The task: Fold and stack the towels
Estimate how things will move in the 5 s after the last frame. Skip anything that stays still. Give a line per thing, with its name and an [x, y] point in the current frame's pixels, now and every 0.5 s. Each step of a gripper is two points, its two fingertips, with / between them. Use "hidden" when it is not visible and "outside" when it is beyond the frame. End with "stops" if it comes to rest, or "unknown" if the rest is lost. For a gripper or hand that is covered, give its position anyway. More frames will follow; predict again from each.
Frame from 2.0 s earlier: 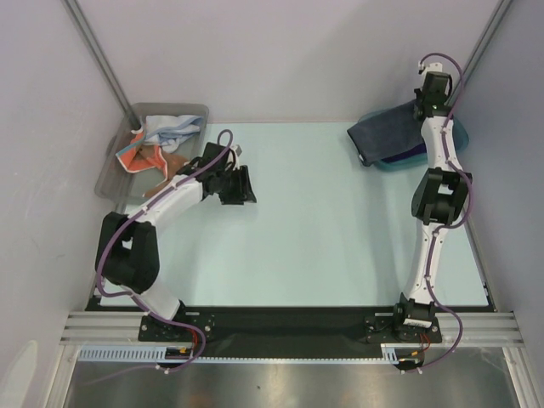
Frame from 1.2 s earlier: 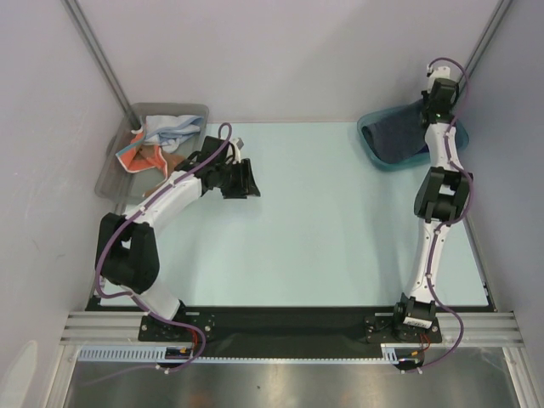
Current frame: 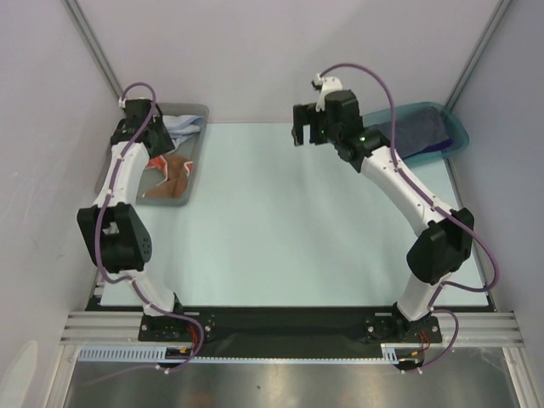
orange and brown bear towel: [156, 165] [156, 165] [160, 165] [255, 150] [286, 220] [288, 228] [288, 229] [287, 231] [286, 232] [284, 232] [283, 230]
white and blue towel: [173, 132] [173, 132] [173, 132] hidden [177, 146] stops
robot's left gripper: [151, 156]/[168, 149] [165, 175]/[179, 170] [171, 155]/[171, 155] [240, 129]/[240, 129] [256, 236]/[274, 237] [287, 166]/[299, 166] [316, 182]/[327, 186] [315, 188]/[315, 188] [305, 180]/[305, 180] [291, 180]/[291, 180] [264, 178]/[264, 178]
robot's right gripper: [295, 132]/[323, 127] [290, 165]/[315, 161] [292, 163]/[318, 160] [323, 157]/[351, 156] [327, 187]/[350, 189] [338, 188]/[342, 190] [338, 194]/[343, 196] [336, 191]/[342, 194] [317, 191]/[325, 195] [312, 186]/[320, 189] [312, 187]/[313, 187]

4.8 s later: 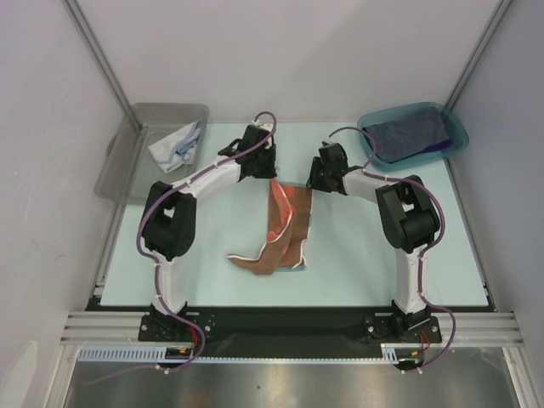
orange and brown bear towel: [283, 230] [282, 229] [285, 215] [302, 190] [324, 208] [302, 209] [294, 208] [293, 214] [293, 223] [294, 229] [294, 232]
robot's left gripper: [276, 175]/[276, 175] [260, 179]/[260, 179] [255, 167]/[255, 167] [257, 146]/[257, 146] [274, 170]/[274, 170] [268, 136]/[268, 136] [263, 141]/[263, 141] [260, 165]/[260, 165] [262, 203]/[262, 203] [259, 225]/[261, 226] [240, 241]/[252, 244]
robot's right gripper: [308, 185]/[316, 187] [313, 186]/[313, 186] [323, 175]/[323, 175] [376, 133]/[376, 133] [404, 147]/[404, 147] [338, 128]/[338, 128] [327, 128]/[327, 128] [335, 155]/[335, 155] [335, 196]/[335, 196] [333, 227]/[333, 227] [337, 250]/[338, 250]

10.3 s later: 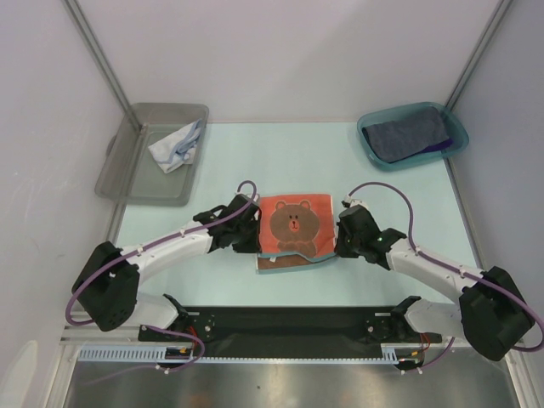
orange and brown bear towel: [295, 232] [295, 231] [296, 232] [295, 235] [295, 237] [295, 237] [295, 237] [295, 237] [295, 235] [294, 231] [293, 218]
robot's left gripper: [260, 251]/[260, 251] [258, 248]/[258, 248] [257, 241]/[257, 241] [255, 264]/[255, 264] [258, 270]/[258, 270] [252, 233]/[260, 233] [253, 213]/[258, 213] [248, 192]/[257, 193] [254, 204]/[260, 206] [259, 194]/[259, 194] [257, 181]/[257, 181]
robot's right gripper: [336, 249]/[336, 249] [336, 243]/[336, 243] [337, 234]/[337, 234] [341, 252]/[341, 252] [342, 263]/[342, 263] [335, 230]/[342, 230] [322, 204]/[325, 204] [324, 196]/[333, 194] [324, 200]/[331, 197] [328, 194]/[328, 194] [333, 177]/[333, 177]

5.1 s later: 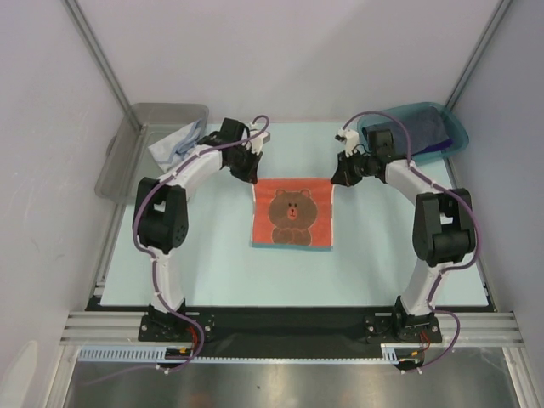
orange and brown bear towel: [292, 214] [292, 223] [292, 229] stops
robot's left gripper: [255, 182]/[255, 182] [253, 206]/[253, 206] [254, 226]/[254, 226] [253, 235]/[253, 235] [244, 229]/[250, 232] [253, 245]/[258, 246] [255, 219]/[261, 220] [255, 223]/[261, 224] [250, 214]/[262, 215] [250, 237]/[256, 237] [252, 237]/[256, 237]
robot's right gripper: [333, 180]/[333, 180] [335, 196]/[335, 196] [336, 223]/[336, 223] [335, 233]/[335, 233] [335, 238]/[341, 238] [327, 242]/[331, 243] [327, 230]/[330, 231] [329, 220]/[333, 221] [318, 224]/[333, 226] [320, 233]/[332, 234] [324, 238]/[325, 238]

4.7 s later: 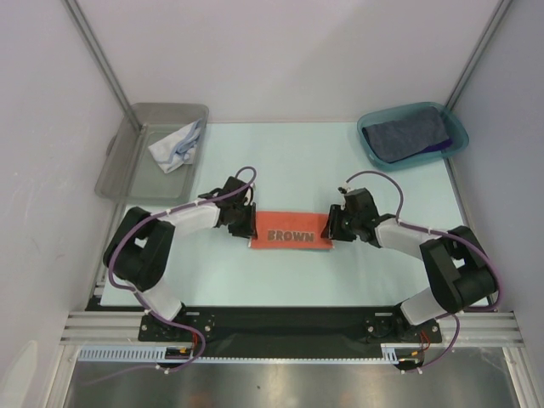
orange and brown bear towel: [291, 230] [292, 230] [305, 205] [329, 175] [362, 152] [386, 140] [399, 136] [403, 138] stops
white and blue towel: [177, 146] [177, 146] [177, 146] [177, 146] [177, 146] [177, 146] [177, 146] hidden hidden [190, 149] [227, 157]
robot's left gripper: [251, 237]/[256, 237] [254, 238]/[259, 237] [246, 205]/[260, 202] [232, 200]/[246, 197] [233, 200]/[247, 198] [232, 196]/[245, 193] [233, 190]/[245, 187] [215, 182]/[238, 176] [161, 142]/[185, 134] [160, 157]/[175, 151] [177, 124]/[177, 124]
robot's right gripper: [322, 235]/[330, 236] [325, 236]/[325, 236] [330, 196]/[330, 196] [356, 155]/[356, 155] [395, 138]/[395, 138] [413, 130]/[413, 130] [432, 124]/[432, 124] [419, 125]/[445, 125] [357, 108]/[386, 107] [314, 154]/[338, 151] [311, 153]/[336, 150]

